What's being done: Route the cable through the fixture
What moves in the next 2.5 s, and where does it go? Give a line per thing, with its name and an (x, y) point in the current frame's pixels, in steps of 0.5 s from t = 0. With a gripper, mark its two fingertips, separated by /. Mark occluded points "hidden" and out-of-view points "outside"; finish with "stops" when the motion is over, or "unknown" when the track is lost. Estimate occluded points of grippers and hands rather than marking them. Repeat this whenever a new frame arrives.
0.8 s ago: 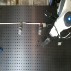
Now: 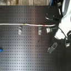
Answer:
white cable with green and red marks: (28, 25) (27, 24) (26, 24) (26, 24) (26, 24) (25, 24)
robot's right gripper: (58, 27)/(59, 26) (55, 27)/(55, 26) (55, 26)/(56, 26) (55, 27)/(55, 26) (55, 28)/(55, 28) (54, 27)/(54, 26)

